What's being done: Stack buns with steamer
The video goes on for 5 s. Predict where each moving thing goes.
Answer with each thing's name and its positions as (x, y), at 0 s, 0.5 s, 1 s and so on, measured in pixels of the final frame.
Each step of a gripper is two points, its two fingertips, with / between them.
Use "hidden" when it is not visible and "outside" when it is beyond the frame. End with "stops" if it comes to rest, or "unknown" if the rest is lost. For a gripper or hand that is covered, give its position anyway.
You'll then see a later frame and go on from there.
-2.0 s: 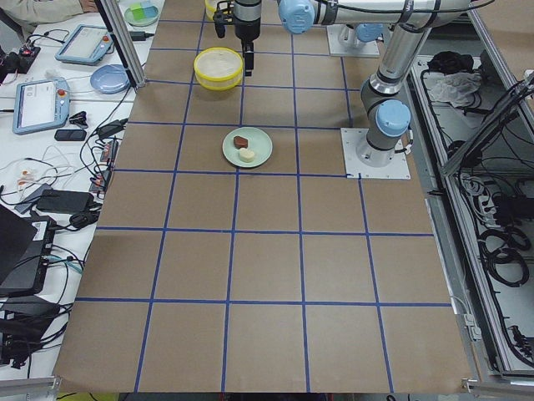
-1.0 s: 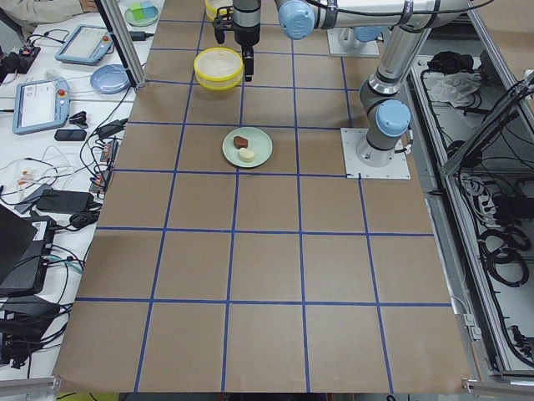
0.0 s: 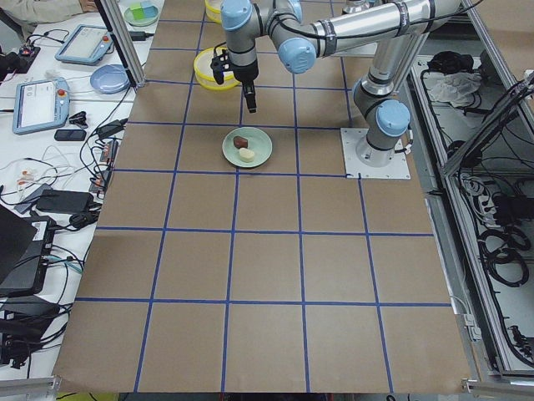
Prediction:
white bun: (246, 155) (246, 155) (246, 155) (246, 155) (246, 155) (246, 155) (241, 146) (225, 123) (212, 99) (212, 75) hidden
robot's left gripper: (253, 112)/(249, 93) (245, 131)/(245, 112) (243, 148)/(248, 129) (245, 160)/(251, 142) (245, 162)/(249, 145) (244, 163)/(248, 147) (242, 157)/(244, 152) (226, 141)/(226, 139) (211, 100)/(211, 98) (211, 69)/(211, 68) (215, 66)/(215, 65)

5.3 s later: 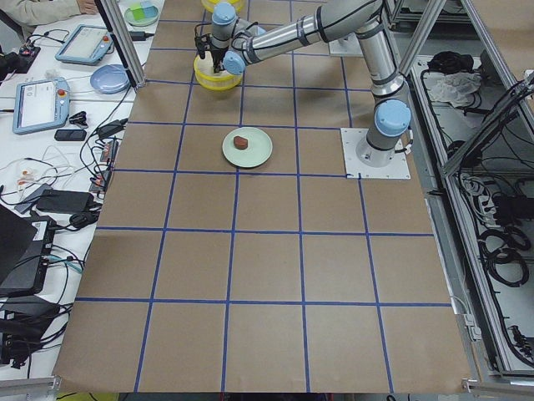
brown bun: (240, 142) (240, 142) (240, 142) (240, 142) (240, 142) (240, 142) (240, 142) (240, 142) (234, 139) (227, 134) (222, 126)
yellow steamer tray: (223, 0) (222, 0) (220, 0) (218, 3) (216, 18) (217, 33) (220, 48) (219, 53) stops
robot's left gripper: (217, 72)/(216, 70) (220, 78)/(216, 67) (221, 72)/(215, 55) (214, 80)/(212, 62) (213, 115)/(215, 98) (230, 136)/(236, 119) (236, 146)/(244, 129) (242, 150)/(248, 137) (241, 146)/(242, 141) (231, 139)/(232, 136) (225, 131)/(226, 129)
robot's right gripper: outside outside outside outside (220, 5)/(220, 4) (224, 24)/(224, 23) (226, 37)/(227, 36) (224, 40)/(224, 39) (222, 41)/(222, 39) stops

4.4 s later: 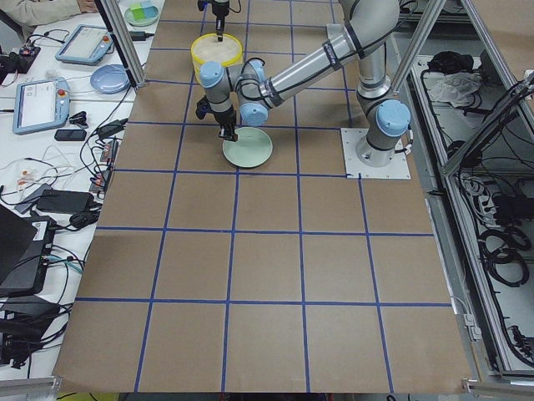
brown bun: (229, 136) (224, 128) (219, 120) (215, 104) (212, 83) (210, 63) (209, 50) (211, 48) (213, 47) hidden hidden
robot's left gripper: (233, 141)/(234, 138) (226, 133)/(227, 131) (222, 126)/(222, 124) (218, 109)/(218, 107) (216, 100)/(216, 98) (214, 69)/(213, 67) (211, 53)/(210, 51) (216, 51)/(215, 49) (219, 56)/(215, 50) (221, 60)/(211, 43) (217, 63)/(207, 46)
robot's right gripper: (222, 43)/(222, 42) (222, 44)/(222, 43) (222, 45)/(222, 44) (221, 45)/(222, 39) (224, 29)/(227, 18) outside outside outside stops

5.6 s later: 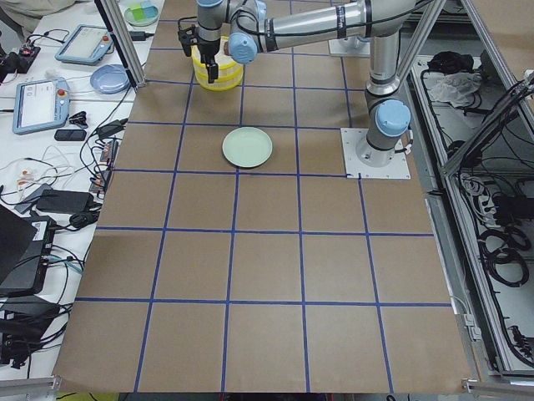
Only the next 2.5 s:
robot's left gripper: (211, 84)/(205, 66) (225, 88)/(223, 72) (239, 74)/(237, 57) (245, 73)/(244, 55) stops

